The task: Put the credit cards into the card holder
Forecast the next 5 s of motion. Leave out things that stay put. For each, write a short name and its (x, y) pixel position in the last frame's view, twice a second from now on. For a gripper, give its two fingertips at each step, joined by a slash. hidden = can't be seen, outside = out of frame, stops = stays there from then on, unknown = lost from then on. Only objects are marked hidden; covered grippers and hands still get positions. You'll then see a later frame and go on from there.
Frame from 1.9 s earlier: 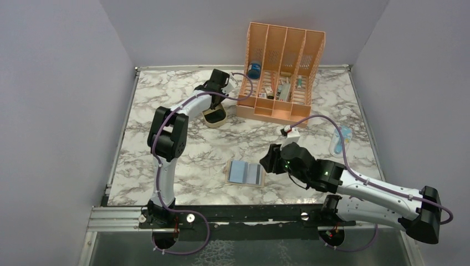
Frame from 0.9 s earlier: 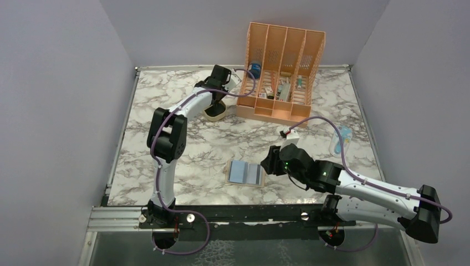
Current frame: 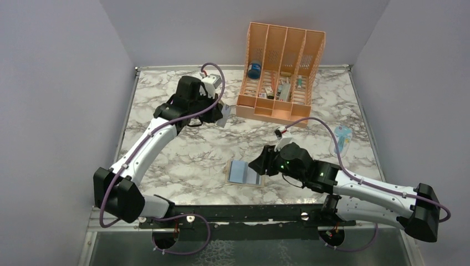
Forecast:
light grey credit card: (224, 115) (233, 145) (237, 151) (240, 155) (246, 162) (250, 167) (251, 171) stops
robot's left gripper: (222, 115)/(222, 115) (230, 145)/(230, 145) (234, 152)/(234, 152) (233, 154)/(234, 154) (224, 157)/(231, 154) (219, 167)/(228, 166) (223, 168)/(232, 168) (227, 171)/(228, 170) stops
robot's right gripper: (250, 164)/(256, 163) (242, 157)/(250, 158) (241, 152)/(246, 153) (243, 153)/(243, 153) (251, 163)/(251, 163) (255, 166)/(256, 166) (255, 171)/(255, 172) stops

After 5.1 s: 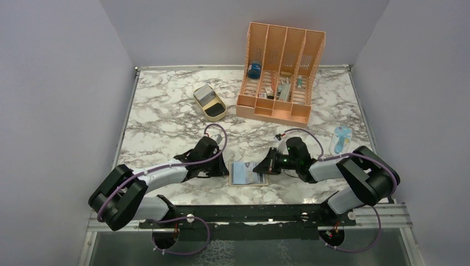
robot's right gripper: (254, 170)/(254, 170) (255, 171)/(255, 171) (256, 169)/(256, 169) (257, 170)/(257, 171) (255, 172)/(255, 172) (253, 171)/(254, 171) (255, 168)/(261, 169) (249, 174)/(254, 174) (244, 173)/(249, 173) (247, 173)/(253, 173) (247, 175)/(249, 175)

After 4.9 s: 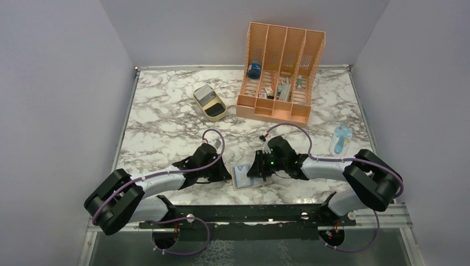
robot's left gripper: (231, 177)/(231, 177) (231, 177)/(231, 177) (230, 177)/(230, 177) (230, 177)/(230, 177) (231, 177)/(231, 177) (231, 168)/(237, 167) (241, 169)/(243, 168) (239, 173)/(240, 173) (239, 172)/(240, 172) (239, 172)/(240, 172) (231, 171)/(234, 171)
robot's right gripper: (247, 175)/(249, 175) (248, 167)/(258, 166) (258, 171)/(274, 171) (253, 170)/(268, 172) (248, 167)/(259, 168) (255, 169)/(269, 172) (261, 174)/(275, 183) (259, 171)/(271, 185) (253, 168)/(264, 178) (244, 176)/(252, 177) (242, 176)/(248, 176)

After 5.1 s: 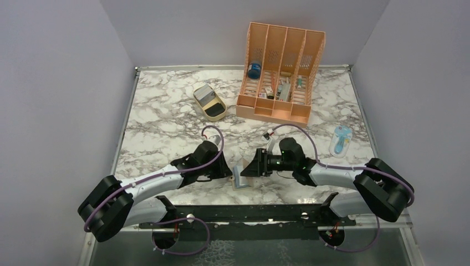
robot's left gripper: (229, 174)/(232, 173) (227, 176)/(229, 176) (231, 174)/(234, 174) (231, 168)/(233, 167) stops
robot's right gripper: (241, 174)/(246, 174) (240, 176)/(243, 176) (239, 177)/(241, 176) (237, 179)/(241, 179) (234, 178)/(237, 179) (234, 179)/(236, 179) (234, 178)/(235, 178) (233, 177)/(236, 177) (234, 178)/(235, 179) (236, 175)/(237, 175) (241, 176)/(241, 176)

